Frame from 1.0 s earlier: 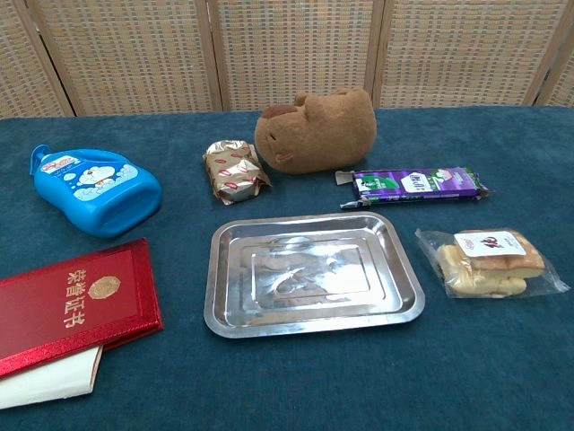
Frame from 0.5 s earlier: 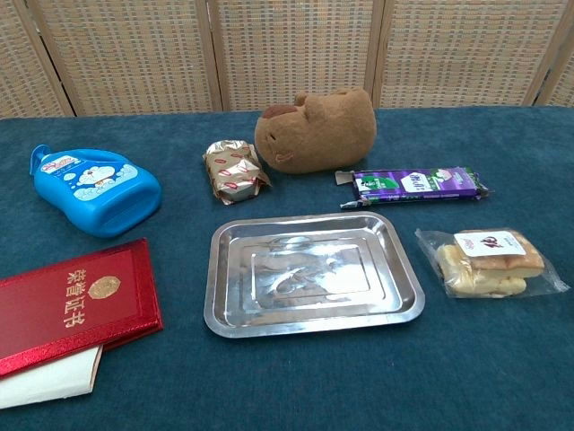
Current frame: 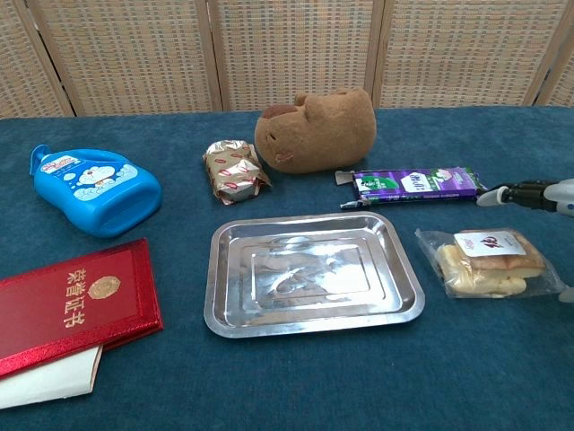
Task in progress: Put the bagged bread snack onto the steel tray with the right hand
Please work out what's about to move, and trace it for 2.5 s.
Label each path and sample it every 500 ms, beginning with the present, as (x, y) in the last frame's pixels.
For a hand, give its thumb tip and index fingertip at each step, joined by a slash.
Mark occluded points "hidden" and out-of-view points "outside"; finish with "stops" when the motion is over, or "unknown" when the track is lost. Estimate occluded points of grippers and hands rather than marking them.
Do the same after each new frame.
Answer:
bagged bread snack: (491, 263) (491, 269) (372, 206) (300, 252) (311, 268) (311, 268)
right robot hand: (561, 296)/(479, 201) (541, 285)/(497, 242) (425, 209)/(374, 171) (335, 244)/(299, 214) (384, 189)/(299, 107) (572, 162)/(530, 74)

